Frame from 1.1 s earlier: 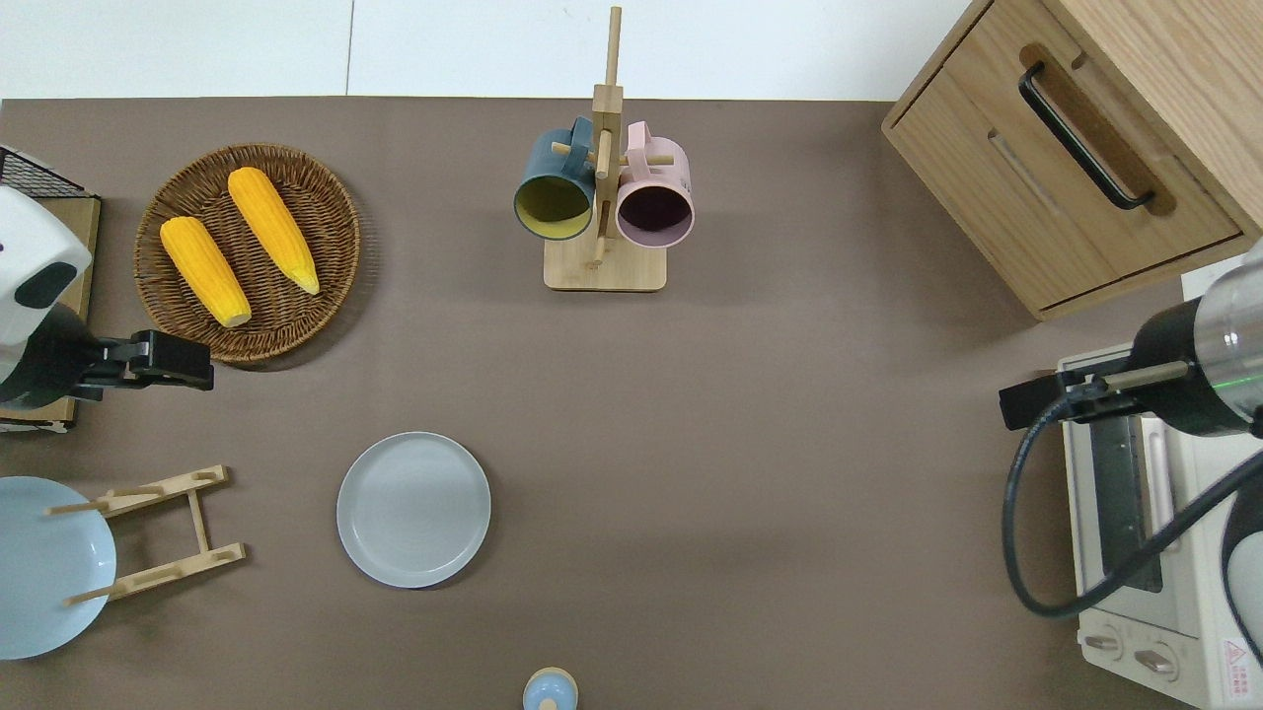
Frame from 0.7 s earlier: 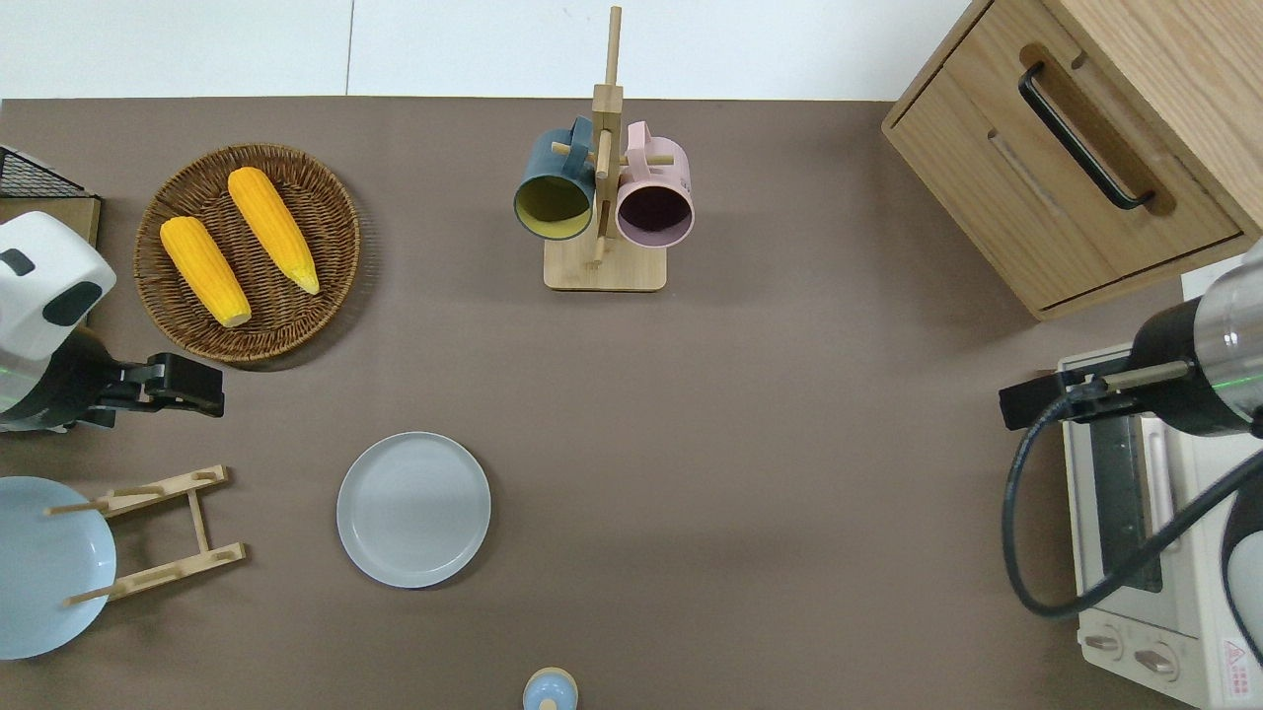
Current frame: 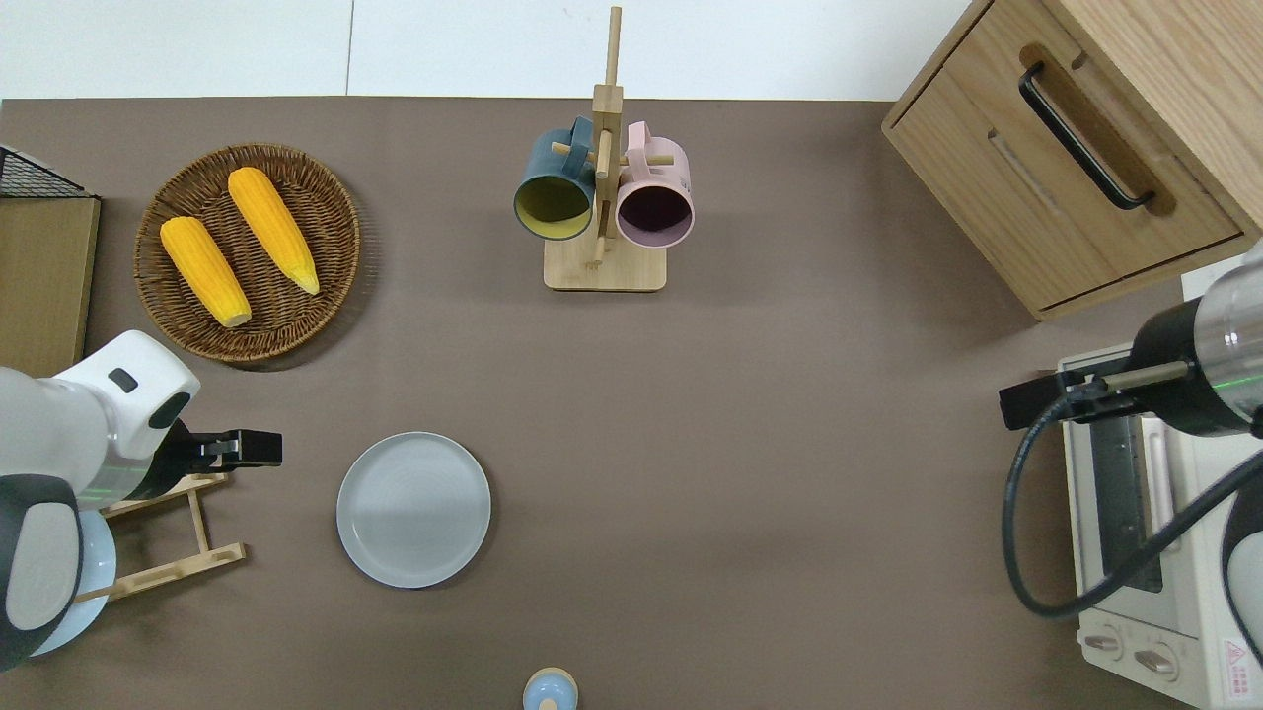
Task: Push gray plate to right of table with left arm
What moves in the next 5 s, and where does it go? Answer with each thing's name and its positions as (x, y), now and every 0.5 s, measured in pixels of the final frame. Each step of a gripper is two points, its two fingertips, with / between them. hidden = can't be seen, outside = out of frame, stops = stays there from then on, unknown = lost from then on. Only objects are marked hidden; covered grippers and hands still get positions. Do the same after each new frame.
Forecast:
gray plate: (414, 509) (414, 509) (414, 509) (414, 509) (414, 509) (417, 506) (419, 503) (460, 495) (545, 484) (639, 489) (683, 489)
robot's left gripper: (274, 456)/(187, 467) (324, 473)/(246, 483) (343, 491)/(269, 500) (369, 506)/(298, 512) (367, 507)/(315, 511) (345, 505)/(338, 506) (346, 505)/(343, 506) (387, 504)/(384, 505) (483, 507)/(481, 508) (575, 517)/(572, 519) (656, 527)/(654, 528)

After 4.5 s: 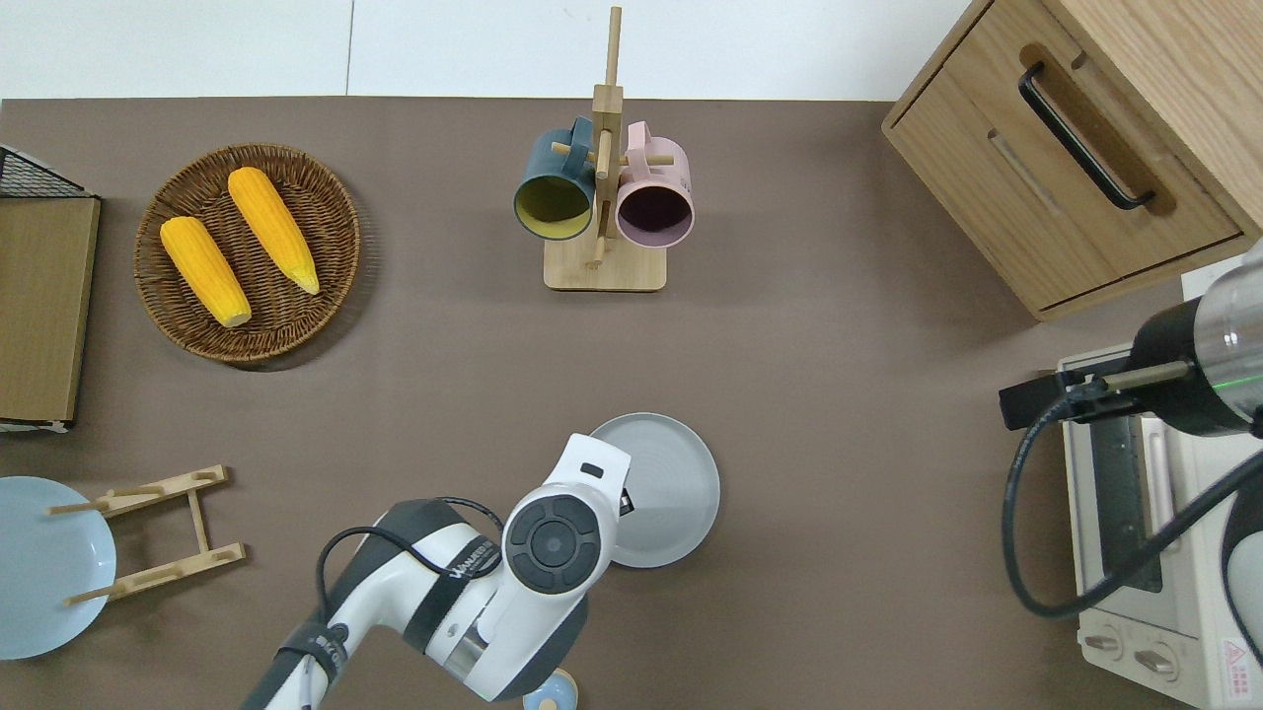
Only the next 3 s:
gray plate: (645, 489) (686, 489) (727, 489) (754, 489) stops
robot's left gripper: (582, 518)/(580, 519) (660, 527)/(658, 528) (690, 524)/(688, 526) (705, 515)/(671, 534) (706, 499)/(643, 531) (623, 480)/(542, 507) (442, 460)/(344, 483)

